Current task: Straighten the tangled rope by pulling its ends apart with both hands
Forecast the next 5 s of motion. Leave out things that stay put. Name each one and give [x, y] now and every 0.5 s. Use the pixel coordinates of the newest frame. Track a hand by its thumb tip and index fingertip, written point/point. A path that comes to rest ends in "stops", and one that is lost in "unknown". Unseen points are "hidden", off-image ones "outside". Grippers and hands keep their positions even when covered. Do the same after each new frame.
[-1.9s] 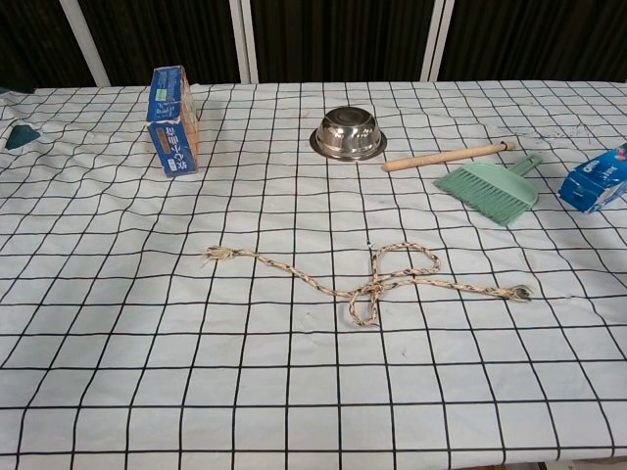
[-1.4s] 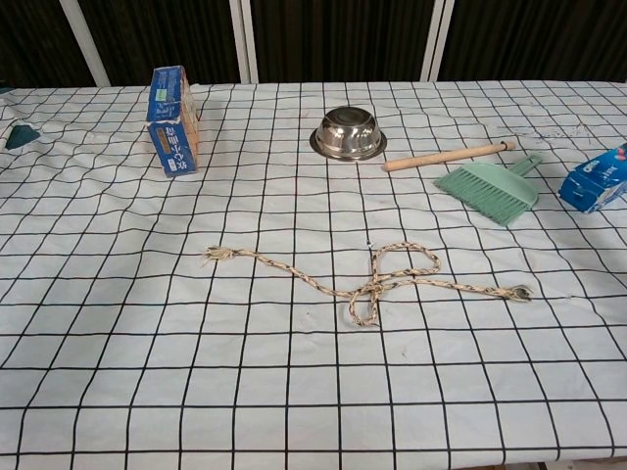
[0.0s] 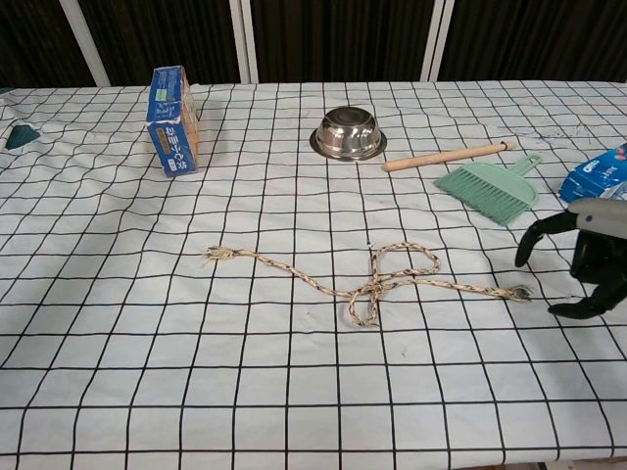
left robot hand: outside outside outside outside outside outside outside outside [103, 214]/[168, 158] [174, 243]/[219, 211] [203, 256]/[236, 234]
right robot hand: [551, 309]/[518, 264] [502, 303]/[490, 279] [504, 298]/[501, 282] [497, 297]/[501, 285] [496, 297]/[499, 287] [495, 297]/[494, 286] [494, 294]/[496, 285] [493, 289]/[496, 281] [493, 286]/[496, 278] [496, 283]/[497, 276] [495, 281]/[498, 273]

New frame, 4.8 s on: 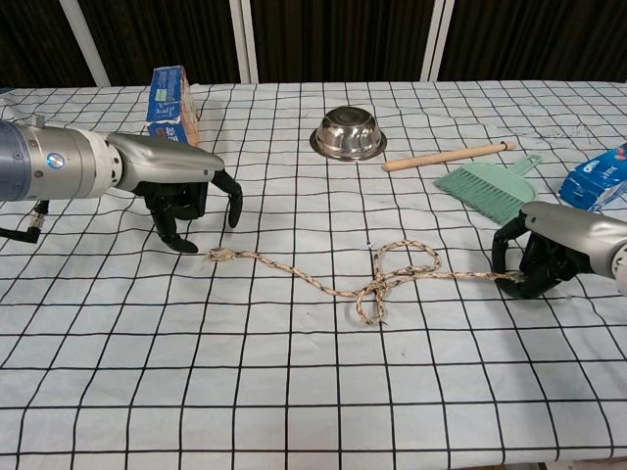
beige braided rope: [376, 276] [376, 276] [376, 276] [376, 276] [376, 276] [377, 276] [377, 274] [377, 269] [377, 250] [382, 211] [391, 222]
left robot hand: [195, 250]/[232, 225] [214, 261]/[241, 243] [228, 258]/[244, 247] [234, 258]/[246, 249] [236, 258]/[245, 251] [238, 258]/[245, 253] [243, 243]/[249, 242] [242, 234]/[247, 233] [234, 225]/[240, 223] [187, 196]/[193, 193] [130, 187]/[137, 185]
right robot hand: [497, 281]/[499, 273] [494, 281]/[497, 273] [494, 283]/[496, 275] [493, 282]/[496, 274] [494, 281]/[497, 273] [496, 280]/[498, 272] [496, 279]/[498, 271] [498, 274]/[501, 266] [506, 265]/[508, 258] [604, 233]/[608, 224] outside

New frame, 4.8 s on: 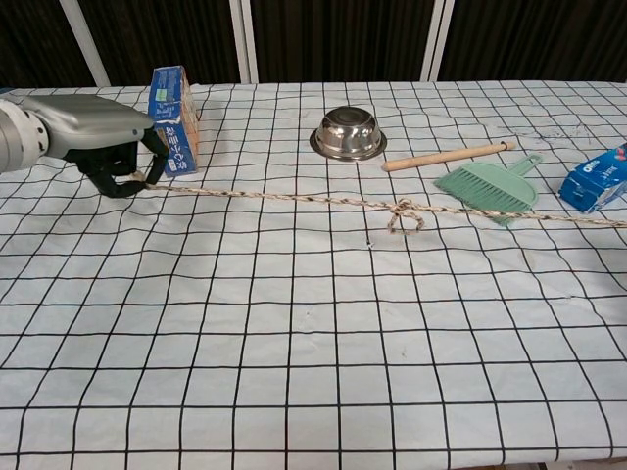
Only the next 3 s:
beige braided rope: [395, 207] [386, 244] [379, 245] [377, 246] [377, 252] stops
left robot hand: [143, 184]/[150, 182] [110, 191]/[116, 189] [99, 201]/[105, 198] [97, 209]/[103, 206] [78, 221]/[114, 186] [39, 203]/[89, 139] [1, 166]/[39, 94]

